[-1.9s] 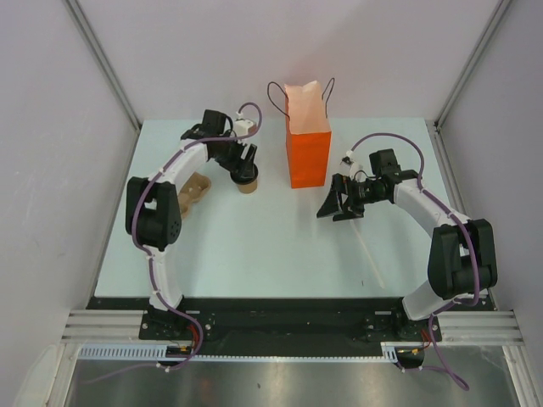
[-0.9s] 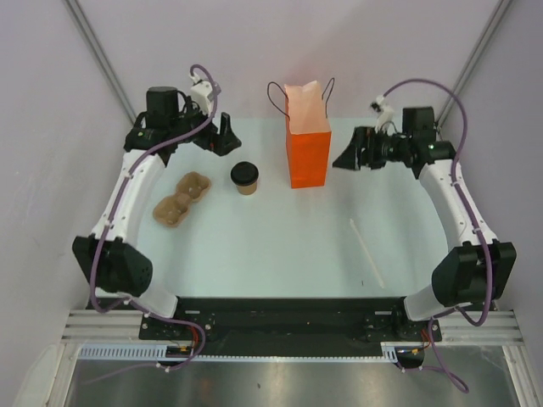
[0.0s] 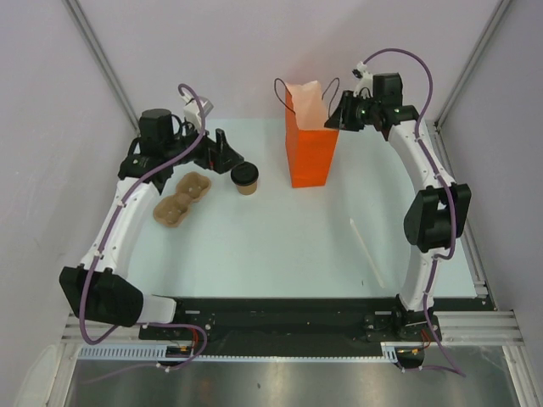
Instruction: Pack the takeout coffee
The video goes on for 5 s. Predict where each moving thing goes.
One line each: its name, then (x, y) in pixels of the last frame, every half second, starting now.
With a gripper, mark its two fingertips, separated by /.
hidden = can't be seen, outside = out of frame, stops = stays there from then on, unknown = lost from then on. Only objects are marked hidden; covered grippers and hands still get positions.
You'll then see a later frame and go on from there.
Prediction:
orange paper bag: (311, 139) (295, 160) (308, 183) (316, 198) (318, 205) (321, 211) (322, 213) (322, 213) (324, 210) stops
robot's left gripper: (222, 148)/(243, 158) (214, 149)/(237, 160) (206, 156)/(230, 168) (206, 166)/(231, 177) (207, 168)/(231, 179) (207, 169)/(231, 181) (211, 173)/(231, 187) (206, 180)/(224, 193) (194, 181)/(213, 191) (183, 184)/(203, 190) (183, 185)/(203, 191)
robot's right gripper: (326, 126)/(330, 126) (325, 144)/(325, 144) (343, 184)/(343, 184) (348, 194)/(349, 194) (335, 197)/(350, 201) (348, 191)/(370, 186) (334, 137)/(351, 103) (306, 168)/(306, 141) (297, 166)/(297, 165) (299, 167)/(299, 167) (306, 163)/(306, 163)

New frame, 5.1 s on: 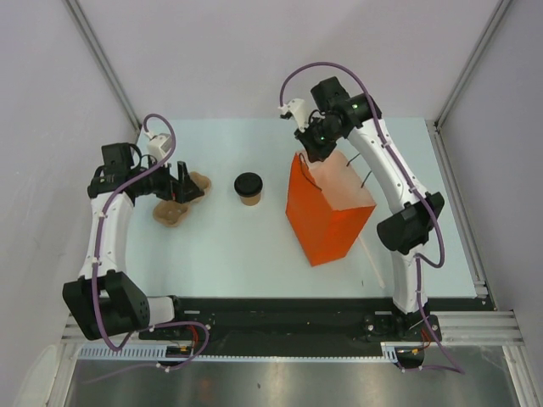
brown pulp cup carrier: (182, 199) (182, 199) (182, 199) (182, 199) (182, 199) (185, 195) (186, 194) (186, 194) (187, 196) (194, 210) (199, 232)
robot's left gripper: (183, 186)/(203, 192) (184, 188)/(204, 193) (184, 188)/(204, 194) (143, 212)/(161, 199) (154, 241)/(162, 225) (161, 229)/(165, 219) (146, 212)/(159, 201) (165, 165)/(178, 170) (174, 191)/(180, 193) (185, 214)/(185, 214) (185, 235)/(193, 233)
robot's right gripper: (311, 161)/(311, 161) (307, 166)/(312, 161) (305, 161)/(320, 141) (348, 138)/(374, 120) (343, 148)/(366, 131) (340, 154)/(362, 137) (337, 157)/(359, 139) (332, 165)/(353, 146) stops

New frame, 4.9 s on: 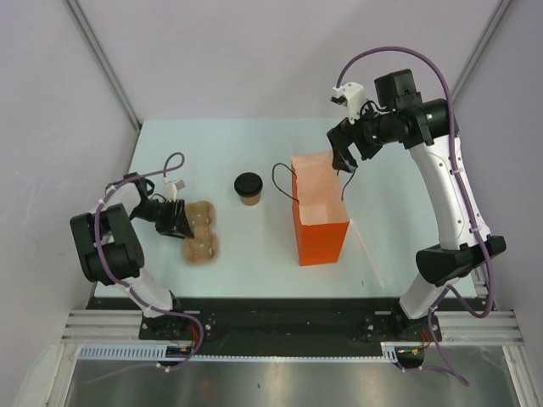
orange paper bag: (320, 210) (320, 210) (320, 210) (320, 210) (320, 210) (320, 210) (320, 210) (320, 210) (319, 210) (310, 218) (300, 229)
brown pulp cup carrier: (199, 232) (199, 232) (199, 232) (200, 232) (201, 232) (193, 189) (204, 161) (217, 176) (223, 168) (240, 156) (259, 144)
robot's left gripper: (187, 237)/(194, 236) (158, 170)/(179, 180) (179, 192)/(187, 199) (186, 203)/(191, 208) (191, 207)/(191, 207) (176, 168)/(176, 168) (174, 133)/(174, 133) (184, 153)/(184, 153) (186, 147)/(186, 147) (181, 115)/(181, 115) (224, 113)/(224, 113)
robot's right gripper: (334, 166)/(355, 145) (334, 166)/(355, 146) (332, 168)/(353, 148) (331, 170)/(351, 148) (331, 170)/(351, 149) (344, 160)/(366, 141) (345, 153)/(365, 129) (315, 161)/(323, 139) (311, 159)/(311, 159) (301, 176)/(301, 176) (300, 178)/(302, 175)

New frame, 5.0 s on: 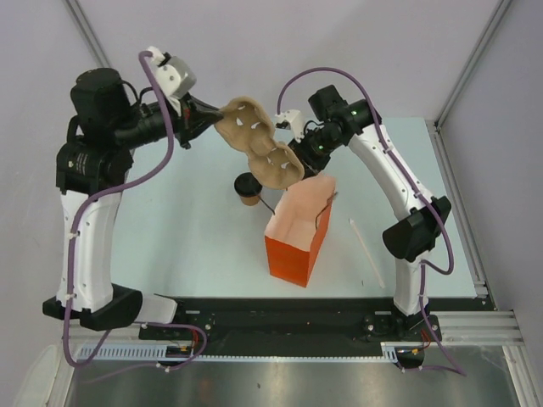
orange paper bag: (300, 229) (300, 229) (300, 228) (299, 227) (299, 225) (293, 225) (283, 232) (278, 238) (275, 240) stops
brown pulp cup carrier: (259, 143) (281, 173) (289, 179) (294, 181) (294, 193) (288, 217) (280, 237) (278, 241) (279, 244) (275, 254) (274, 254)
robot's left gripper: (224, 113)/(224, 113) (263, 142)/(263, 142) (276, 148)/(276, 148) (281, 146)/(281, 146) (287, 158)/(287, 158) (286, 181)/(286, 181) (281, 208)/(281, 208) (276, 208)/(276, 208) (278, 212)/(278, 212) (278, 226)/(278, 226) (278, 225)/(278, 230)
robot's right gripper: (300, 178)/(302, 175) (299, 181)/(306, 170) (311, 178)/(321, 164) (313, 182)/(325, 163) (324, 180)/(329, 173) (308, 179)/(308, 179) (303, 192)/(303, 192) (301, 196)/(301, 196) (299, 199)/(299, 199) (299, 201)/(299, 201) (299, 203)/(299, 203)

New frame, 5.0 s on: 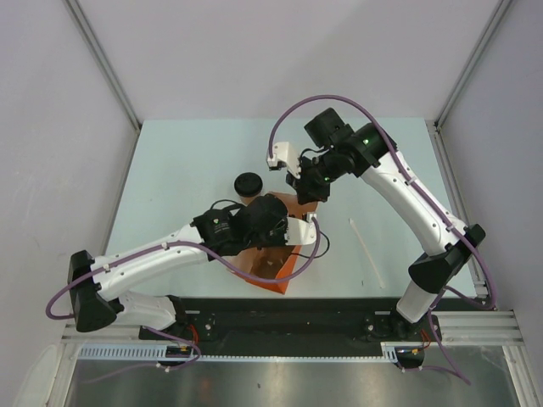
orange paper bag: (273, 243) (274, 245) (275, 246) (276, 247) (275, 248) (276, 248) (275, 250) (273, 252) (271, 255) (276, 255) (279, 255)
brown pulp cup carrier: (274, 254) (275, 255) (277, 257) (278, 258) (277, 258) (277, 258) (275, 260) (274, 262) (273, 264) (276, 261) (279, 265)
robot's left gripper: (278, 226)/(278, 229) (282, 210)/(284, 223) (281, 207)/(285, 229) (287, 209)/(288, 232) (282, 211)/(283, 234) (280, 213)/(279, 236) (280, 219)/(279, 226) (279, 223)/(279, 223) (280, 230)/(280, 230) (284, 231)/(284, 231) (285, 236)/(285, 236)
robot's right gripper: (299, 202)/(299, 202) (300, 205)/(300, 205) (302, 203)/(302, 203) (300, 207)/(300, 207) (299, 209)/(299, 209) stops

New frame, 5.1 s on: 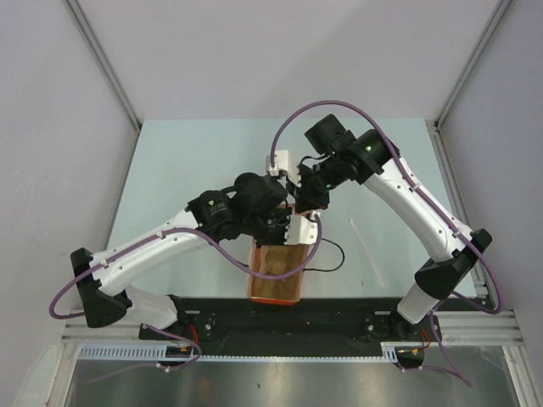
orange paper bag: (280, 255) (280, 256) (279, 256) (279, 256) (280, 251) (291, 251) (299, 249) (304, 243) stops
brown pulp cup carrier: (279, 265) (279, 266) (279, 266) (278, 266) (282, 258) (289, 258) (297, 256) (305, 249) stops
robot's left gripper: (286, 236)/(286, 236) (289, 241)/(289, 241) (289, 237)/(288, 247) (289, 227)/(287, 250) (281, 213)/(280, 241) (277, 180)/(282, 218) (216, 115)/(245, 137) (219, 163)/(246, 167) (230, 177)/(256, 179) (233, 181)/(259, 183) (234, 183)/(259, 186)
robot's right gripper: (296, 211)/(296, 211) (299, 213)/(299, 213) (298, 214)/(298, 214) (295, 211)/(295, 211) (306, 209)/(306, 209) (311, 206)/(311, 206) (323, 203)/(323, 203) (332, 197)/(332, 197) (332, 200)/(332, 200) stops

